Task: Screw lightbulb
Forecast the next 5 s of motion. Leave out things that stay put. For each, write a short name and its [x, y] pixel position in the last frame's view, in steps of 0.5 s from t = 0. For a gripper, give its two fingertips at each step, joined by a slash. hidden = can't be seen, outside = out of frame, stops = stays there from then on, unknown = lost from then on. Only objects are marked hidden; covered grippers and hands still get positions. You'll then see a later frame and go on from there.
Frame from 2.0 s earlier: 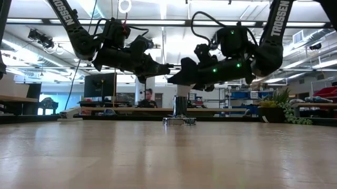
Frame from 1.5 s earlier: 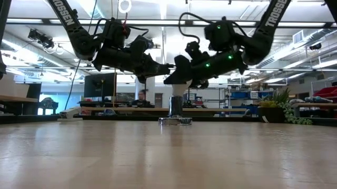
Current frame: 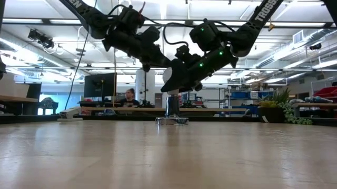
robot's right gripper: [161, 90]/[167, 92] [162, 92]/[168, 93] [160, 82]/[168, 85] [167, 66]/[174, 71] [171, 68]/[176, 70] [174, 70]/[175, 70] [176, 72]/[176, 72] [176, 73]/[176, 73] [174, 67]/[176, 69] [174, 66]/[175, 67] [174, 65]/[175, 66]

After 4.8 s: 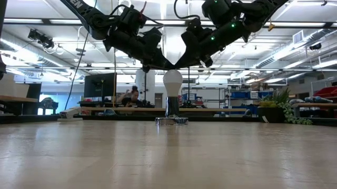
white lightbulb: [173, 83] [173, 83] [173, 83] [173, 83] [173, 83] [173, 83] [173, 83] [174, 83] [180, 83] stops
chrome lamp socket: [172, 112] [172, 112] [172, 112] [172, 112] [172, 112] [172, 112] [172, 112] [173, 112] [179, 112] stops
robot's left gripper: [174, 68]/[174, 68] [172, 60]/[172, 60] [166, 66]/[166, 66] [159, 77]/[159, 77] [156, 87]/[156, 87] [158, 102]/[158, 102] [160, 107]/[160, 107] [157, 112]/[157, 112] [161, 117]/[161, 117] [167, 113]/[167, 113] [169, 109]/[169, 109]
robot's right gripper: [174, 66]/[175, 66] [174, 66]/[175, 67] [173, 60]/[174, 61] [172, 46]/[175, 49] [171, 41]/[175, 46] [172, 43]/[175, 46] [164, 48]/[164, 49] [164, 44]/[165, 45] [167, 47]/[168, 48] [172, 52]/[175, 55] [176, 65]/[180, 69]

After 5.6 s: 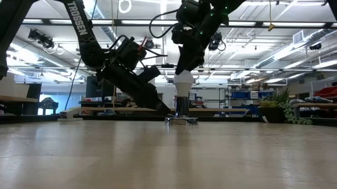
white lightbulb: [183, 83] [184, 83] [185, 83] [188, 83] [192, 83] stops
chrome lamp socket: [182, 112] [183, 112] [185, 112] [187, 112] [190, 112] stops
robot's left gripper: [169, 109]/[169, 109] [169, 109]/[169, 109] [170, 109]/[170, 109] [178, 116]/[178, 116] stops
robot's right gripper: [177, 75]/[180, 78] [176, 75]/[182, 79] [177, 66]/[180, 69] [184, 72]/[186, 75] [185, 75]/[192, 79] [182, 69]/[187, 72] [189, 72]/[189, 74] [188, 75]/[192, 78] [188, 72]/[194, 77] [192, 72]/[187, 73] [190, 71]/[187, 72]

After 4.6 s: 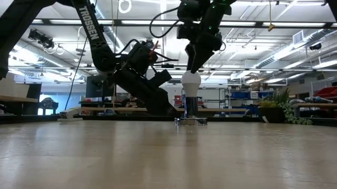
robot's right gripper: [192, 72]/[187, 73] [190, 71]/[187, 73] [191, 76]/[193, 79] [190, 73]/[195, 77] [190, 77]/[188, 79] [188, 78]/[195, 82] [187, 67]/[182, 69] [190, 80]/[190, 81] [184, 75]/[192, 79] [190, 72]/[184, 73] [193, 78]/[188, 79]

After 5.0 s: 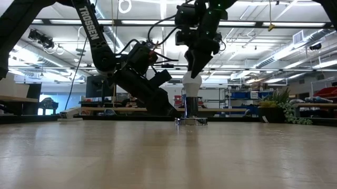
robot's right gripper: [193, 78]/[188, 79] [185, 76]/[195, 81] [191, 71]/[187, 73] [191, 78]/[192, 81] [183, 67]/[187, 72] [192, 75]/[187, 77] [188, 79]/[194, 82] [191, 68]/[186, 70] [192, 78]/[188, 79] [190, 75]/[196, 79] [191, 72]/[188, 74]

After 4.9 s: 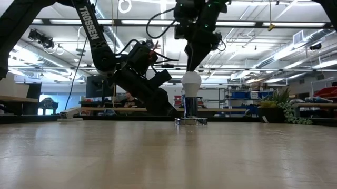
robot's right gripper: [191, 71]/[188, 72] [188, 80]/[188, 83] [185, 76]/[195, 81] [188, 63]/[184, 66] [194, 75]/[187, 76] [189, 78]/[196, 81] [183, 65]/[185, 69] [190, 76]/[187, 78] [184, 75]/[192, 78] [190, 70]/[183, 69] [194, 78]/[186, 78]

